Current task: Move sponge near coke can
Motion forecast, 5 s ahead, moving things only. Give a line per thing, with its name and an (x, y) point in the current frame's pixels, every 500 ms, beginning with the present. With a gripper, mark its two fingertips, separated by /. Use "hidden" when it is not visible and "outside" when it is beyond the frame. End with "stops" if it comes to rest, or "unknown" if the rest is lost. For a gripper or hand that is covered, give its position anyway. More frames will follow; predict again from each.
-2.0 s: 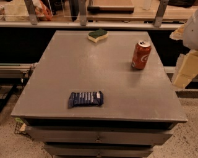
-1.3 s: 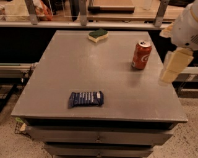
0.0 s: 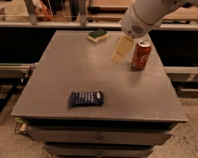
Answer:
green and yellow sponge: (98, 35) (98, 35) (98, 35) (98, 35) (98, 35) (98, 36) (97, 36) (97, 36) (97, 34) (99, 34) (103, 34)
robot gripper with yellow fingers: (114, 62)/(120, 22) (98, 58)/(109, 23) (86, 52)/(100, 23) (81, 49)/(94, 23) (81, 49)/(94, 24) (84, 48)/(97, 25) (86, 45)/(98, 26) (93, 40)/(96, 31) (94, 37)/(96, 30) (95, 35)/(98, 29) (99, 35)/(102, 28)

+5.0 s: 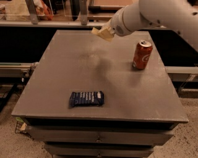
green and yellow sponge: (103, 34) (114, 36) (123, 44) (127, 55) (132, 62) (137, 66) (144, 67) (148, 66) (149, 66) (153, 65) (153, 65)
red coke can: (141, 55) (141, 55) (141, 55) (141, 55) (141, 55) (141, 55) (141, 55) (142, 53) stops
robot gripper with yellow fingers: (99, 35)/(102, 28) (111, 37)/(114, 30) (120, 45)/(124, 38) (125, 56)/(129, 48) (131, 64)/(134, 56) (135, 69)/(138, 60) (142, 70)/(144, 61) (145, 69)/(148, 60) (147, 68)/(149, 60) (151, 67)/(154, 59) (151, 67)/(153, 59)

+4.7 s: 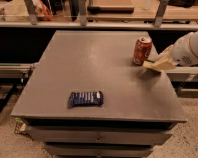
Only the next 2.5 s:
green and yellow sponge: (155, 64) (152, 65) (151, 65) (149, 66) stops
robot gripper with yellow fingers: (153, 67)/(155, 59) (150, 67)/(152, 60) (148, 70)/(153, 55) (146, 75)/(156, 49) (144, 79)/(159, 42) (162, 78)/(178, 44)

